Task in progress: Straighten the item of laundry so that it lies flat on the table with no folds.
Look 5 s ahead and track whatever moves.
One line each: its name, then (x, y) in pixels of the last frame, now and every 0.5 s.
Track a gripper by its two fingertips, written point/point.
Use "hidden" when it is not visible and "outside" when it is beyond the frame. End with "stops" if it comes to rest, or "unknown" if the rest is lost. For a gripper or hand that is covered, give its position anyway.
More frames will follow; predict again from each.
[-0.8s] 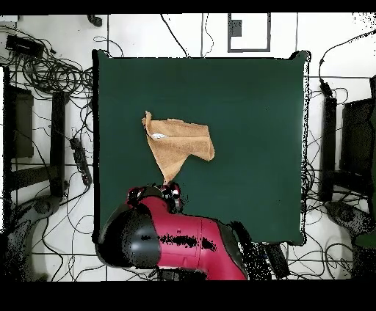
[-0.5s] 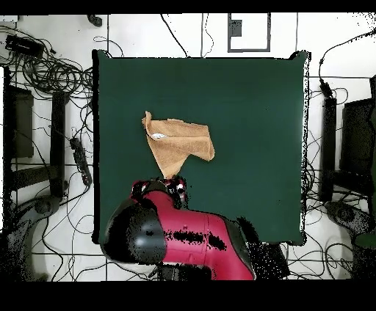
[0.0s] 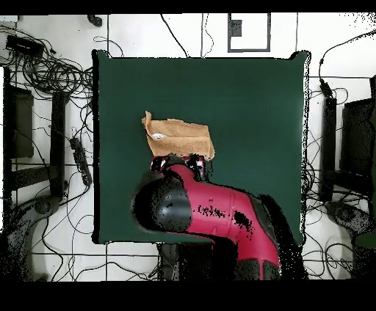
gripper: (181, 153)/(196, 154) (197, 135)/(211, 136) (191, 129)/(204, 129) (187, 132)/(199, 133) (181, 134)/(193, 135) (178, 137)/(189, 138) (178, 135)/(190, 136) (187, 133)/(187, 133) (187, 132)/(187, 132) (181, 130)/(190, 131) (180, 130)/(191, 131)

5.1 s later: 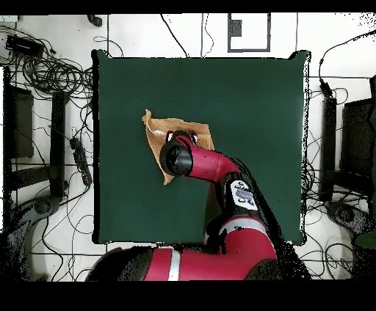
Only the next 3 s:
gripper: (180, 130)/(191, 131) (173, 132)/(184, 133) (166, 135)/(177, 137) (177, 134)/(187, 136) (182, 133)/(193, 136) (183, 133)/(193, 136) (184, 131)/(194, 134)

